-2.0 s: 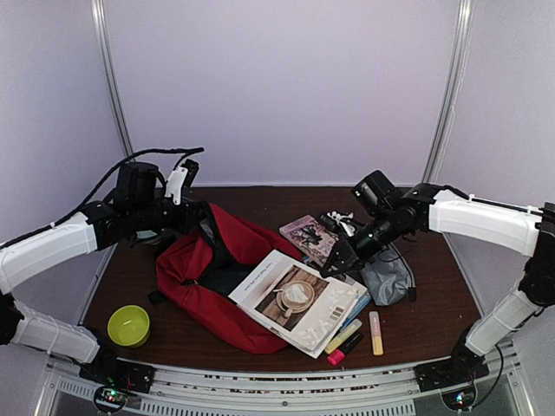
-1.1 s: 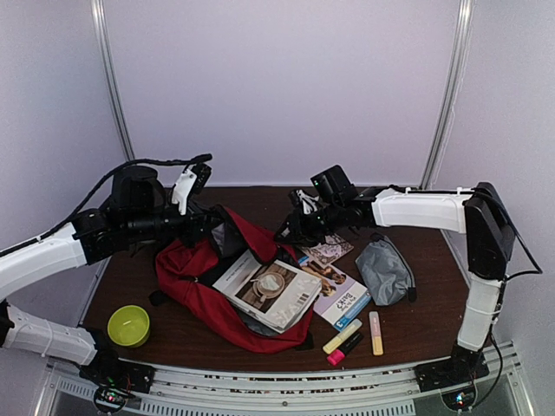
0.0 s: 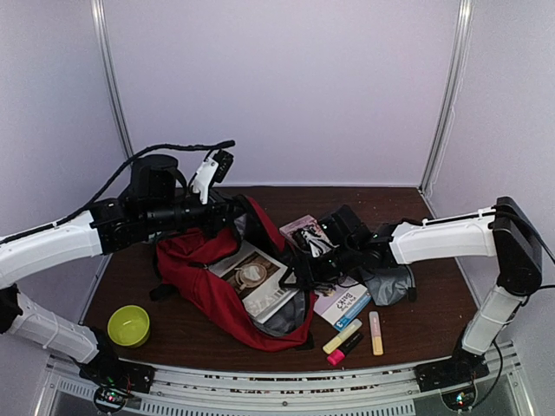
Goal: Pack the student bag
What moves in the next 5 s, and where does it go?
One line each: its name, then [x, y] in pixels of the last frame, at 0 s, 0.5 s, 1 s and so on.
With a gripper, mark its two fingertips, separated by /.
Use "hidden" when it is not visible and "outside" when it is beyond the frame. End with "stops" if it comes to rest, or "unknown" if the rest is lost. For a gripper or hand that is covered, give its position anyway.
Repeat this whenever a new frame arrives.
red backpack: [234, 274] [234, 271] [236, 277] [236, 279] [236, 279] [236, 283] [236, 283] [236, 284] [234, 285] [234, 285] [230, 284]
white book with coffee cover: [250, 278] [230, 262] [233, 270] [233, 271] [233, 271] [233, 271] hidden hidden hidden hidden hidden
pink illustrated book: [315, 240] [315, 240] [315, 240] [315, 240] [312, 238] [306, 235] [306, 235] [306, 235] [305, 236] [304, 237] [300, 237]
left gripper: [243, 206]/[243, 211] [231, 201]/[231, 205] [219, 212]/[219, 217] [211, 216]/[211, 220] [210, 219]/[210, 224] [227, 230]/[224, 235] [289, 200]/[281, 203] [307, 233]/[301, 239] [299, 239]/[293, 248] [302, 235]/[295, 246] [295, 233]/[290, 241]
right gripper: [280, 283]/[286, 286] [254, 258]/[260, 263] [307, 245]/[317, 253] [325, 244]/[336, 252] [329, 234]/[340, 248] [322, 231]/[336, 245] [323, 198]/[335, 200] [318, 233]/[339, 235] [315, 234]/[337, 237] [312, 233]/[334, 237] [308, 230]/[327, 243]

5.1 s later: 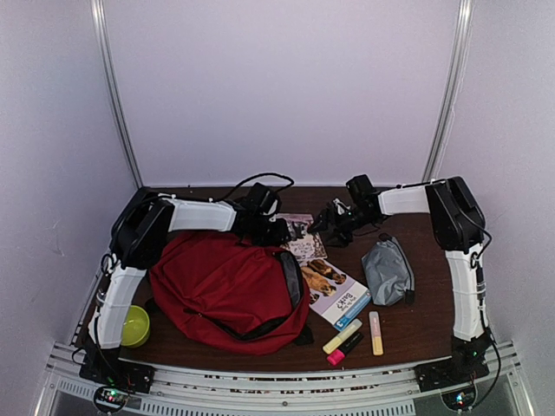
pink illustrated book: [299, 237] [293, 231] [298, 233] [297, 198] [289, 186] [266, 229] [268, 201] [285, 181] [324, 179] [340, 193] [331, 211]
left gripper: [294, 232]/[289, 240] [291, 229]/[285, 239] [294, 231]/[288, 241] [279, 200]/[267, 193] [271, 192]/[251, 174] [279, 234]/[251, 226] [275, 203]/[243, 209] [270, 207]/[249, 211] [270, 279]/[258, 282] [256, 298]/[243, 303] [219, 239]/[215, 242]
right gripper: [308, 230]/[326, 244] [300, 219]/[315, 238] [300, 239]/[314, 243] [308, 212]/[316, 215] [309, 205]/[315, 208] [297, 245]/[303, 246] [295, 216]/[300, 218] [312, 182]/[317, 185] [344, 176]/[350, 178] [357, 189]/[362, 190] [349, 206]/[354, 207]

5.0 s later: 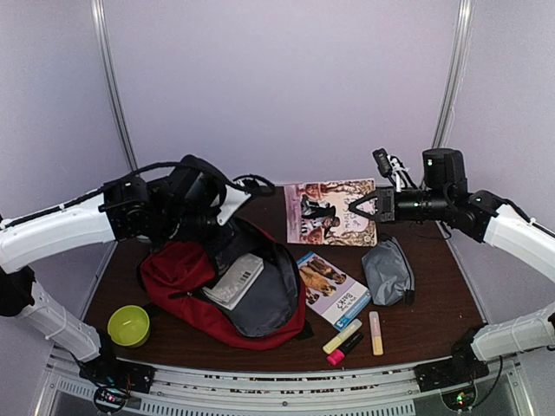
red backpack: [225, 281] [223, 269] [229, 267] [231, 269] [234, 271] [235, 278] [236, 282] [235, 283] [235, 283] [232, 283] [228, 283]
white book with coffee cover: [221, 271] [222, 264] [225, 263] hidden hidden hidden [236, 274] hidden hidden hidden hidden
pink illustrated book: [330, 212] [325, 276] [241, 257] [237, 259] [236, 263] [237, 266] [238, 269] hidden hidden hidden hidden
left gripper: [216, 234]/[212, 237] [218, 206]/[214, 210] [218, 205]/[215, 208] [216, 207]/[212, 211] [213, 212]/[209, 216] [215, 240]/[212, 245] [252, 271]/[246, 273] [313, 306]/[303, 308] [325, 321]/[316, 328] [324, 316]/[315, 325] [320, 314]/[310, 323]
right gripper: [349, 207]/[354, 208] [340, 263]/[345, 264] [260, 251]/[265, 253] [266, 242]/[272, 247] [278, 233]/[284, 241] [324, 264]/[331, 272] [350, 280]/[360, 287] [342, 272]/[354, 280] [339, 270]/[351, 278] [337, 273]/[349, 280] [335, 278]/[347, 285]

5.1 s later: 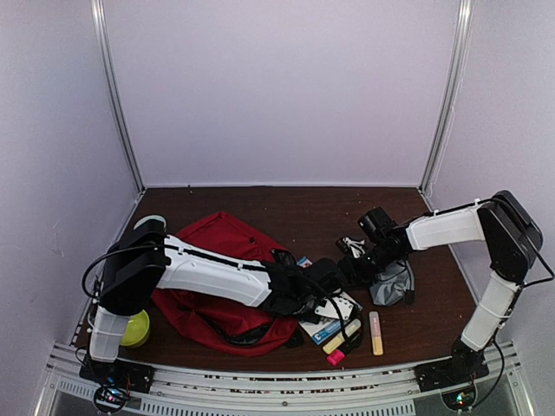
red backpack: [226, 283] [221, 284] [216, 284] [214, 283] [214, 282] [213, 281] [214, 281] [216, 282] stops
dog picture book: [324, 300] [324, 292] [319, 292] [317, 285] [319, 274] [320, 266] [325, 260] [341, 227] [354, 196] [347, 209] [341, 217]
left gripper: [319, 313]/[309, 322] [319, 318]/[305, 331] [319, 313]/[304, 328] [319, 301]/[306, 314] [318, 285]/[311, 294] [318, 274]/[315, 281] [325, 270]/[322, 278] [323, 266]/[318, 273] [284, 294]/[270, 297] [240, 338]/[227, 342] [224, 311]/[217, 314]
right gripper: [335, 280]/[346, 286] [337, 285]/[348, 291] [332, 286]/[342, 291] [335, 274]/[347, 281] [344, 254]/[358, 262] [342, 250]/[359, 259] [338, 254]/[350, 261] [361, 217]/[366, 221] [380, 180]/[386, 182] [374, 190]/[379, 192] [370, 196]/[376, 198]

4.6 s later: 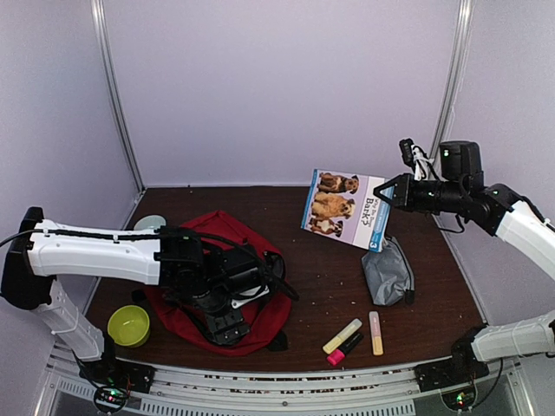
red backpack: [217, 283] [219, 283] [215, 272] [223, 264] [232, 256] [250, 258] [274, 259] [291, 260] stops
pink illustrated book: hidden hidden [227, 267] [234, 258] [240, 250] [258, 250] [279, 250] [295, 250] stops
dog picture book: [347, 211] [340, 218] [309, 291] [279, 267] [248, 241] [257, 241] [268, 243] [276, 245] stops
grey zip pouch: [388, 271] [388, 271] [388, 271] [388, 271] [388, 271] [388, 271] [388, 271] [388, 271] [388, 271] [388, 269] [386, 226]
left gripper: [237, 339]/[226, 342] [220, 304]/[215, 306] [212, 235]/[207, 239] [216, 234]/[211, 237] [220, 234]/[215, 237] [239, 235]/[234, 239] [263, 235]/[258, 240] [279, 235]/[274, 239] [270, 227]/[265, 231] [269, 227]/[265, 231] [265, 225]/[260, 230]
right gripper: [374, 191]/[379, 192] [369, 198]/[375, 199] [337, 258]/[342, 260] [307, 239]/[312, 241] [277, 218]/[282, 220] [285, 221]/[290, 225] [294, 225]/[299, 230] [308, 223]/[312, 229] [368, 208]/[374, 218] [379, 252]/[387, 256] [382, 206]/[386, 209]

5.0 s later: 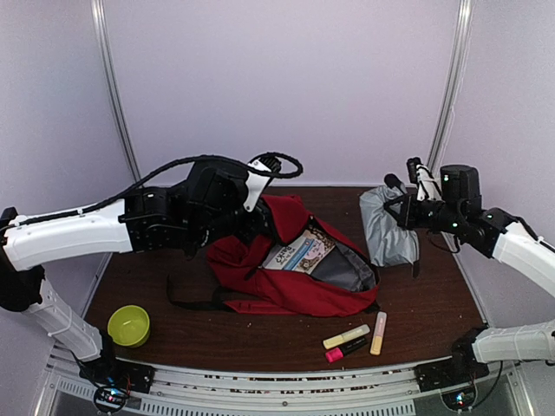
red backpack: [291, 260] [289, 259] [287, 258] stops
pink illustrated book: [299, 250] [297, 250] [294, 251] [293, 251] [291, 250] [291, 251] [290, 251] [289, 251] [284, 250] [291, 249] [293, 248]
dog picture book: [280, 247] [279, 247] [277, 246] [275, 245] [273, 244] [272, 244] [272, 244] [271, 244] [269, 244] [272, 244] hidden
grey zip pouch: [388, 225] [345, 236] [302, 247] [281, 239] [272, 227] [265, 221] [264, 221] [264, 221] [264, 221] hidden hidden
left gripper: [265, 225]/[260, 230] [267, 225]/[263, 230] [269, 225]/[265, 230] [278, 227]/[274, 231] [276, 221]/[272, 225] [257, 215]/[253, 219] [253, 214]/[249, 219] [251, 214]/[246, 218] [249, 214]/[245, 218] [289, 229]/[284, 234] [262, 242]/[253, 252]
right gripper: [384, 205]/[388, 208] [338, 214]/[342, 217] [291, 223]/[295, 226] [285, 223]/[289, 227] [282, 221]/[286, 227] [282, 222]/[287, 230] [264, 241]/[270, 246] [253, 250]/[260, 253] [266, 250]/[273, 255] [329, 232]/[335, 240] [344, 244]/[350, 252]

